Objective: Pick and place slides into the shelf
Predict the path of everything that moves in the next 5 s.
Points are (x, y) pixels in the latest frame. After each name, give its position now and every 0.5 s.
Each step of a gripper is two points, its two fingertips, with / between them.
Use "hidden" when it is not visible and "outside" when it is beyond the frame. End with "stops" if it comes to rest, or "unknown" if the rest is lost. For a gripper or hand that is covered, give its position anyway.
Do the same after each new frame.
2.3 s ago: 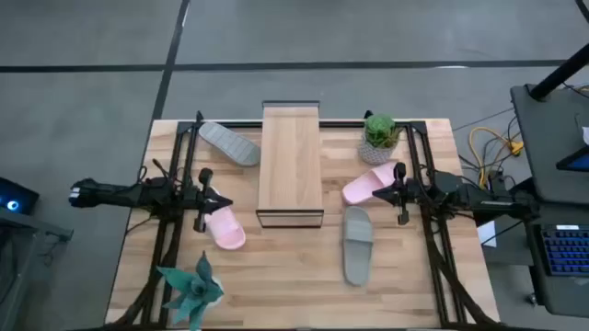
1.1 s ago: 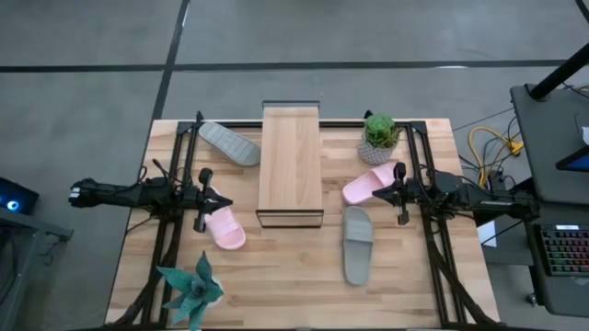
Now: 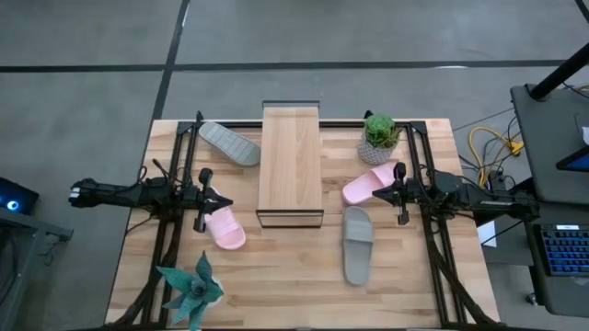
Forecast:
robot's left gripper: (233, 204)/(233, 204) (233, 204)/(233, 204) (233, 204)/(233, 204) (233, 203)/(233, 203) (234, 191)/(234, 192) (230, 179)/(232, 192) stops
robot's right gripper: (372, 193)/(372, 193) (372, 193)/(372, 193) (372, 192)/(372, 192) (376, 188)/(376, 188) (373, 180)/(374, 178) (365, 177)/(367, 166) (357, 171)/(362, 161) (363, 176)/(372, 168) (367, 185)/(377, 179) (376, 183)/(383, 178) (379, 182)/(386, 177)

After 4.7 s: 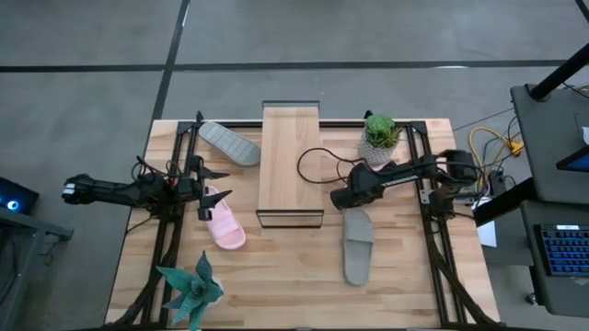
pink slide sandal: (371, 183) (371, 183) (371, 185) (373, 182) (357, 197) (342, 212) (329, 224) (325, 222) (321, 220) (318, 214) (308, 185)
robot's left gripper: (233, 178)/(235, 192) (233, 178)/(235, 192) (233, 178)/(235, 192) (233, 178)/(235, 192) (231, 177)/(233, 192) (233, 193)/(231, 209) (265, 197)/(262, 211) (279, 194)/(277, 208) (288, 204)/(284, 217) (288, 208)/(288, 209) (279, 190)/(279, 191)
robot's right gripper: (376, 182)/(383, 177) (381, 182)/(388, 178) (387, 183)/(388, 182) (389, 174)/(389, 174) (371, 158)/(371, 158) (337, 186)/(337, 186) (318, 203)/(318, 203) (310, 205)/(310, 205) (309, 197)/(309, 197) (309, 196)/(309, 196) (314, 180)/(314, 172)

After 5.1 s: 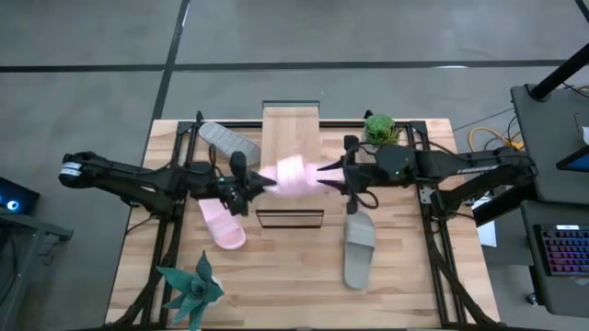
pink slide sandal: (305, 177) (302, 170) (304, 166) (306, 166) (306, 166) (306, 163) (306, 165) (305, 177) (297, 187) (295, 193) (295, 194)
robot's left gripper: (275, 183)/(275, 184) (271, 177)/(271, 177) (279, 177)/(279, 177) (282, 176)/(282, 176) (282, 176)/(282, 176) (279, 168)/(280, 173) (255, 154)/(259, 167) (242, 148)/(248, 163) (240, 147)/(245, 162) (243, 148)/(248, 164) (247, 151)/(252, 166)
robot's right gripper: (317, 179)/(317, 170) (322, 188)/(320, 177) (317, 174)/(317, 160) (312, 181)/(313, 169) (305, 176)/(306, 168) (304, 169)/(304, 168) (299, 167)/(299, 167) (292, 187)/(292, 187) (283, 197)/(283, 197) (283, 204)/(283, 204) (284, 204)/(284, 204)

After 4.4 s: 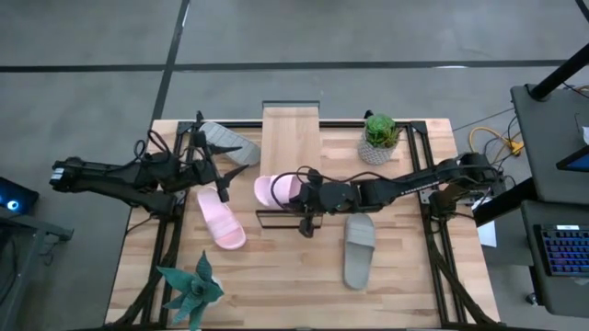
robot's left gripper: (242, 148)/(248, 163) (247, 151)/(252, 166) (248, 151)/(253, 166) (248, 151)/(253, 166) (248, 151)/(253, 166) (252, 153)/(256, 168) (263, 158)/(267, 172) (262, 155)/(266, 170) (256, 147)/(262, 161) stops
robot's right gripper: (283, 203)/(283, 203) (283, 205)/(283, 204) (284, 207)/(284, 206) (285, 211)/(287, 202) (292, 209)/(295, 197) (317, 203)/(319, 187) (332, 210)/(336, 195) (331, 189)/(338, 177) (326, 189)/(327, 186) (326, 195)/(326, 195) (323, 204)/(323, 204)

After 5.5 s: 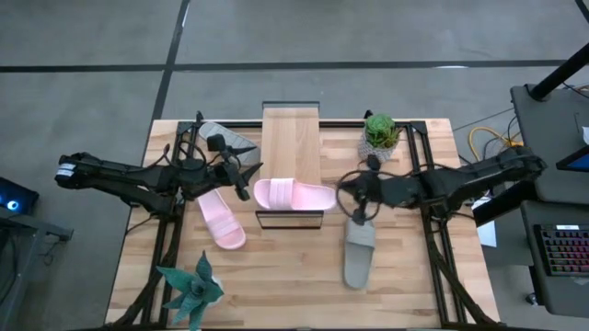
pink slide sandal: (221, 218) (221, 218) (221, 218) (221, 218) (221, 218) (221, 218) (221, 218) (222, 219) (219, 219) (210, 198) (205, 158)
robot's left gripper: (256, 148)/(262, 162) (245, 150)/(251, 163) (236, 189)/(239, 198) (224, 187)/(229, 196) (220, 193)/(225, 201) (222, 208)/(226, 216) (221, 216)/(225, 223) (223, 219)/(227, 226) (224, 228)/(224, 229) (215, 217)/(215, 217) (210, 176)/(210, 176)
robot's right gripper: (337, 184)/(337, 184) (356, 174)/(356, 174) (354, 178)/(354, 177) (351, 181)/(351, 181) stops

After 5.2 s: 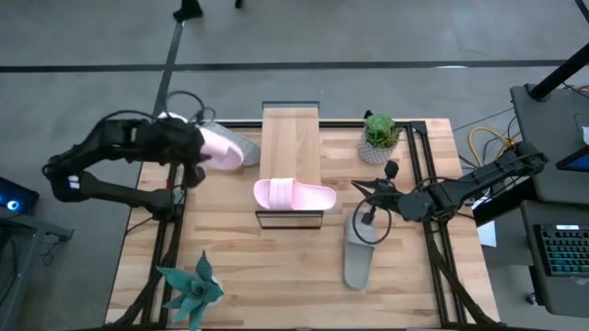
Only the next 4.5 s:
pink slide sandal: (202, 143) (232, 117) (280, 121) (300, 125) (313, 127) (323, 131) (326, 132) (328, 134) (333, 129) (330, 127)
robot's left gripper: (210, 155)/(210, 155) (243, 130)/(243, 130) (287, 138)/(287, 138) (306, 139)/(306, 139) (318, 144)/(318, 144) (325, 148)/(325, 148) (326, 152)/(326, 152) (324, 154)/(323, 165) (303, 136)/(304, 152) (314, 132)/(315, 140)
robot's right gripper: (351, 182)/(351, 182) (349, 175)/(350, 173) (347, 160)/(355, 145) (344, 161)/(352, 145) (344, 160)/(351, 143) (346, 161)/(354, 144) (350, 151)/(351, 149) (354, 143)/(355, 141) (358, 133)/(358, 131) (350, 127)/(351, 126)

